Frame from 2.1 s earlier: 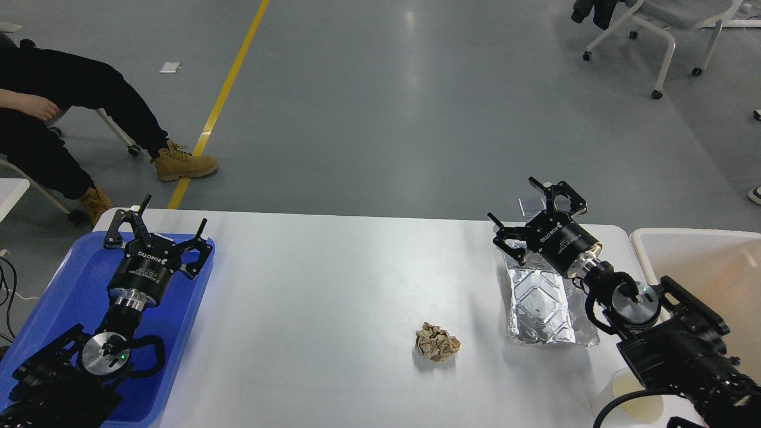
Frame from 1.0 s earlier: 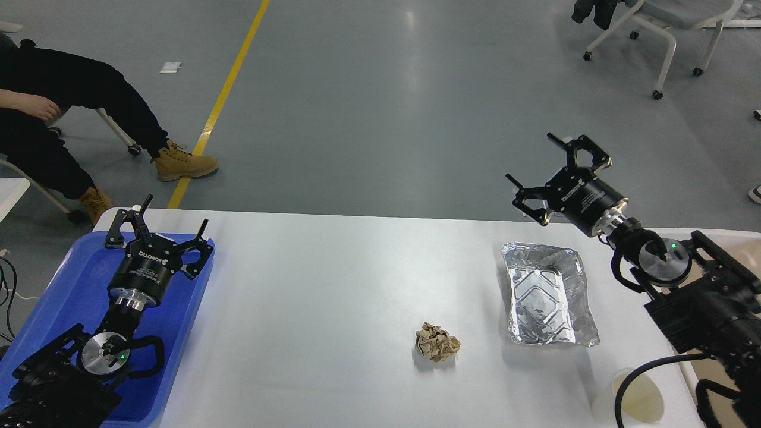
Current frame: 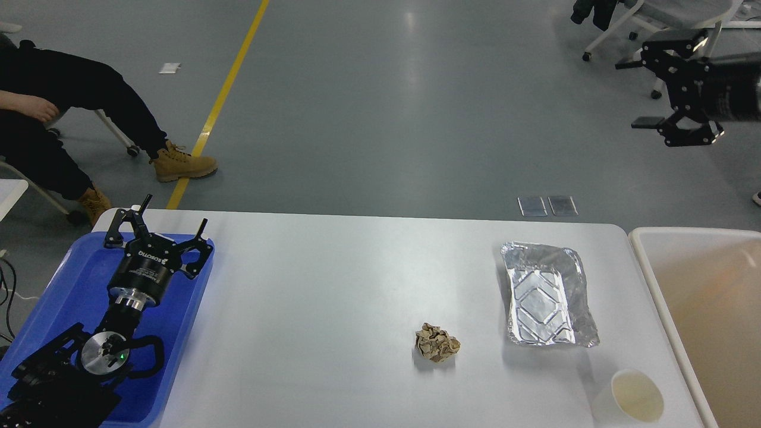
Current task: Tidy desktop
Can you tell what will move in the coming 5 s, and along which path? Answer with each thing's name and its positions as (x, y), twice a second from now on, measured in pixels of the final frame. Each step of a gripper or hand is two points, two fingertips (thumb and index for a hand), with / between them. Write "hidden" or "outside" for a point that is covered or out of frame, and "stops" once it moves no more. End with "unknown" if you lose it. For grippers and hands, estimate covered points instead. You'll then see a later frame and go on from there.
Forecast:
robot's right gripper: (619, 57)/(630, 113) (602, 78)/(654, 106) (559, 119)/(628, 111) (609, 210)/(682, 189) (679, 249)/outside (723, 304)/outside (695, 356)/outside (672, 382)/(736, 386) (654, 396)/(714, 399) (639, 399)/(696, 401) (652, 399)/(652, 399)

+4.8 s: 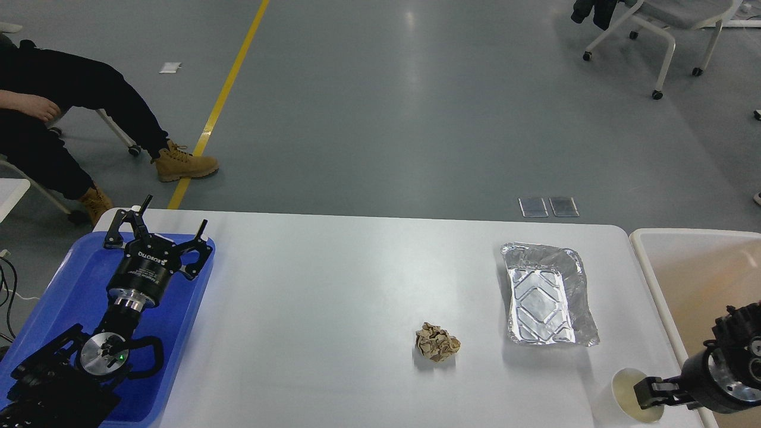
white paper cup: (629, 398) (639, 397) (649, 391) (675, 344) (703, 262) (729, 191) hidden hidden (751, 227) (750, 267) (748, 318)
robot's right gripper: (643, 400)/(670, 401) (651, 399)/(651, 399) (649, 397)/(649, 397) (676, 357)/(676, 357) (705, 270)/(705, 270) (741, 194)/(741, 194) outside outside outside (756, 308)/(756, 308) outside/(755, 366)

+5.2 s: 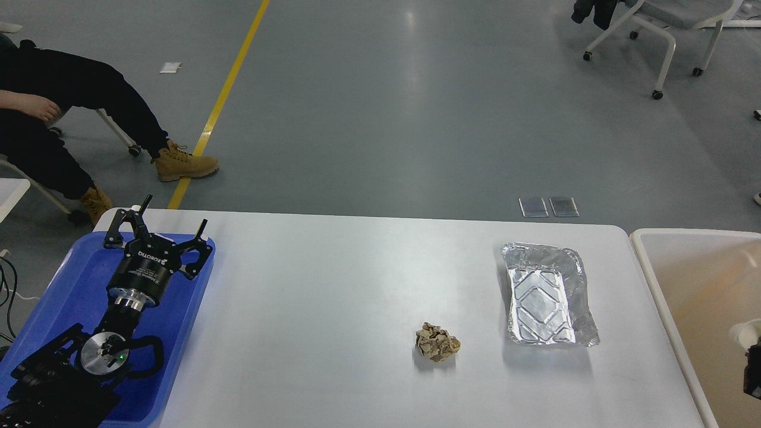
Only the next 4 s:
hand on the left: (56, 107)/(58, 114) (57, 107)/(59, 114) (57, 107)/(59, 114) (57, 107)/(59, 114) (57, 107)/(60, 115) (57, 105)/(61, 112) (56, 83)/(66, 92) (75, 79)/(86, 87) (90, 76)/(101, 84)
robot's right gripper: outside/(754, 374) outside/(755, 369) outside/(748, 329) outside/(759, 242) (759, 128)/outside (670, 121)/(713, 160) (578, 140)/(633, 160) (532, 207)/(594, 208) (588, 246)/(657, 231)

